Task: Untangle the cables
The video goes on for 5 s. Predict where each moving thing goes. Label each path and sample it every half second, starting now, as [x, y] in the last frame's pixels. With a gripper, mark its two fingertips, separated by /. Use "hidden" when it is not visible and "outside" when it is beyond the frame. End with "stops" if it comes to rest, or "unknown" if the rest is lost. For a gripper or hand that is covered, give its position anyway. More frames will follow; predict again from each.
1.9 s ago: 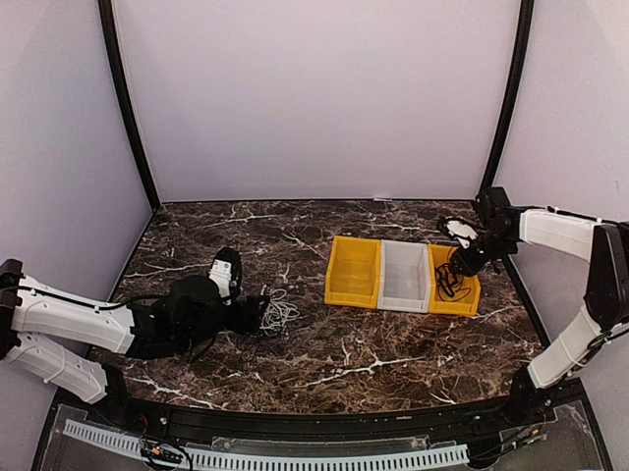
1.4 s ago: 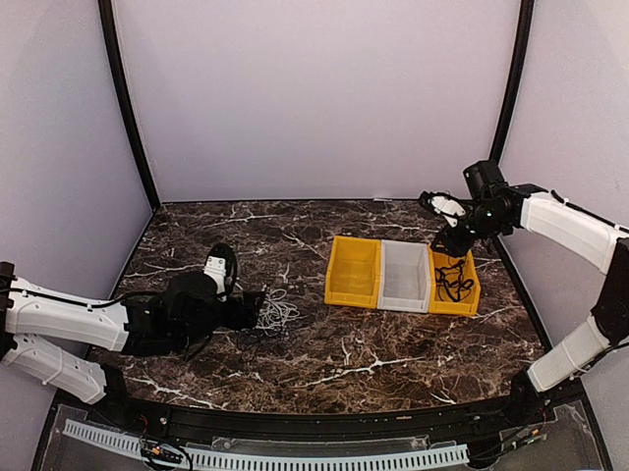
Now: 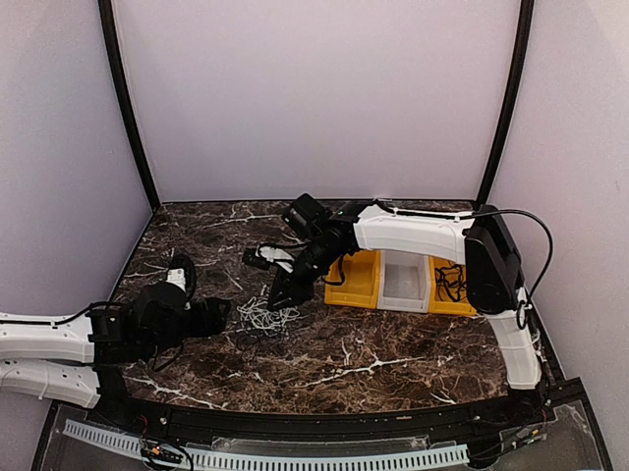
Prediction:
thin black cable: [260, 334] [260, 331] [264, 317] [279, 262] [327, 206] [388, 191] [435, 194] [449, 207] [459, 220] [455, 240] [469, 237]
robot's left gripper: [200, 306]/[229, 304] [225, 298]/[252, 307] [252, 285]/[274, 299] [278, 298]/[295, 308] [280, 297]/[296, 306] [279, 277]/[298, 288] [260, 262]/[281, 274] [253, 268]/[275, 280] [249, 269]/[273, 280] [247, 274]/[271, 285] [256, 281]/[280, 293]
robot's right gripper: [270, 310]/[271, 303] [269, 301]/[269, 300] [265, 285]/[265, 285] [277, 217]/[277, 217] [346, 134]/[346, 134] [412, 122]/[412, 122] [455, 122]/[455, 122] [476, 150]/[476, 150] [490, 160]/[490, 159] [485, 196]/[485, 196] [506, 203]/[506, 203]

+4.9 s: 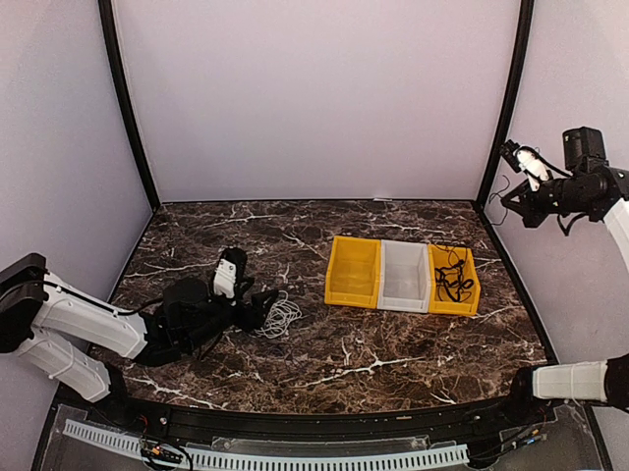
thin black cable: [470, 235] [462, 251] [453, 262] stops
robot's left gripper: [254, 280]/[277, 292] [261, 278]/[284, 290] [258, 275]/[281, 287] [254, 276]/[278, 288] [248, 278]/[275, 289] [234, 271]/[268, 272] [227, 291]/[255, 291] [244, 308]/[266, 309] [250, 306]/[270, 306] stops
robot's right gripper: [504, 201]/[504, 201] [496, 235]/[496, 235] [467, 255]/[467, 255] [448, 277]/[449, 276] [448, 277]/[454, 272] [439, 239]/[448, 230] [337, 271]/[340, 259] [294, 308]/[296, 294] [293, 307]/[294, 290] [300, 301]/[297, 284] [291, 320]/[284, 302]

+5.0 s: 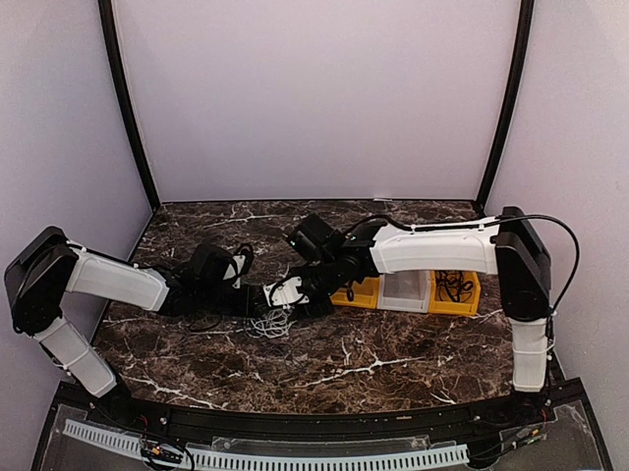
white cable: [271, 313] [271, 313] [271, 313] [271, 313] [271, 313] [271, 313] [271, 313] [271, 313] [271, 313] [274, 295] [291, 253]
robot's left gripper: [254, 303]/[273, 304] [254, 301]/[273, 302] [254, 302]/[273, 303] [255, 302]/[271, 303] [247, 286]/[264, 287] [233, 276]/[253, 278] [228, 279]/[248, 281] [228, 279]/[248, 281] [229, 281]/[251, 284] [269, 265]/[287, 278] [289, 284]/[296, 289]
robot's right gripper: [291, 320]/[285, 302] [286, 315]/[282, 304] [283, 317]/[278, 304] [278, 306]/[278, 306] [283, 284]/[283, 284] [279, 288]/[285, 278] [271, 295]/[279, 292] [271, 299]/[278, 297] [270, 297]/[270, 297] [263, 241]/[263, 241] [311, 152]/[310, 151]

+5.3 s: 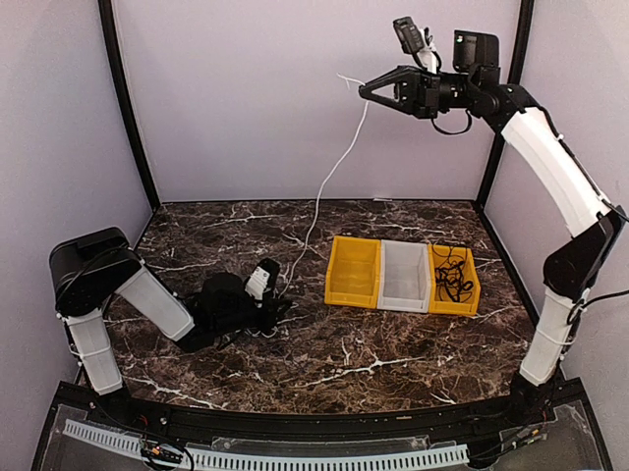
white cable: [316, 207] [377, 177] [390, 175] [401, 176] [401, 163] [377, 212] [320, 255] [302, 277] [302, 286] [302, 287] [300, 282]
greyish white cable: [261, 318] [257, 317] [247, 311] [236, 305] stops
robot's left gripper: [283, 298]/[291, 303] [273, 297]/[284, 302] [246, 286]/[258, 291] [220, 287]/[240, 292] [210, 289]/[232, 294] [215, 292]/[233, 295] [214, 286]/[233, 288] [207, 279]/[225, 279] [208, 282]/[226, 282] [208, 283]/[226, 283] [204, 285]/[222, 285]
robot's right gripper: [363, 92]/[363, 92] [465, 46]/[465, 46] [521, 32]/[521, 32] [531, 30]/[531, 30] [547, 15]/[547, 15] [489, 50]/[489, 50] [348, 185]/[348, 185] [298, 249]/[298, 248] [290, 282]/[293, 264] [298, 306]/[301, 286] [301, 299]/[301, 298]

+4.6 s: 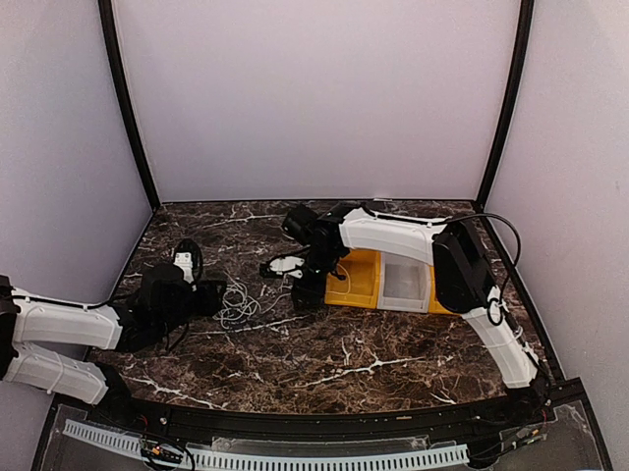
white cable: [302, 287] [299, 281] [301, 261] [308, 220] [330, 193] [360, 181] [311, 275] [309, 300] [309, 302] [309, 302] [307, 295]
robot's left gripper: [207, 283]/[225, 283] [204, 286]/[222, 285] [204, 286]/[222, 285] [213, 286]/[230, 286] [233, 287]/[251, 288] [231, 302]/[248, 303] [224, 300]/[241, 300] [223, 298]/[241, 298] [225, 297]/[242, 297] [224, 301]/[241, 300] [223, 302]/[240, 301]
robot's right gripper: [298, 308]/[302, 290] [300, 296]/[300, 296] [297, 221]/[298, 220] [342, 128]/[343, 128] [471, 46]/[472, 45] [486, 28]/[486, 28] [338, 215]/[338, 214] [285, 273]/[285, 256] [264, 310]/[266, 297] [255, 313]/[258, 304] [257, 309]/[257, 309]

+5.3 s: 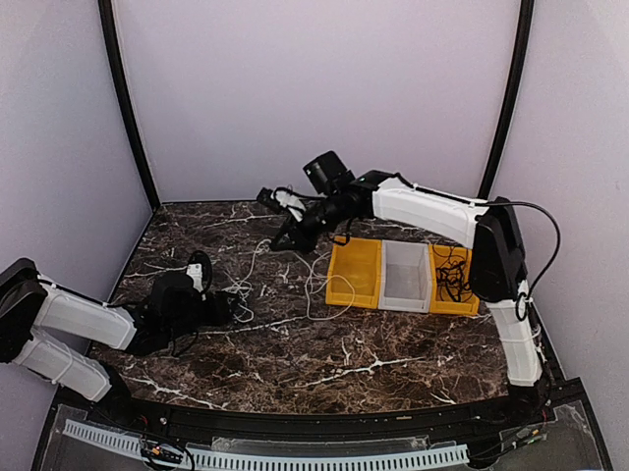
thin black cable: [449, 265] [449, 265] [449, 265] [449, 265] [449, 265] [449, 265] [449, 265] hidden hidden [462, 265] [462, 265]
white cable: [304, 281] [323, 183] [357, 182] [356, 246] [349, 268] [350, 269] [352, 271] [361, 272] [363, 270] [363, 254] [367, 260]
thick black cable: [453, 282] [453, 282] [453, 282] [453, 282] [453, 282] [453, 282] [453, 282] hidden hidden [467, 282] [467, 282]
yellow and white three-bin set: [403, 276] [403, 276] [403, 276] [403, 276] [403, 276] [403, 276] [403, 276] [414, 277] stops
robot's right gripper: [274, 246]/[274, 246] [328, 99]/[328, 99] [386, 71]/[387, 71] [365, 211]/[365, 211] [352, 263]/[352, 262] [327, 242]/[332, 228] [319, 264]/[318, 252] [327, 266]/[326, 260] [315, 246]/[315, 246] [338, 175]/[338, 174] [363, 209]/[363, 208]

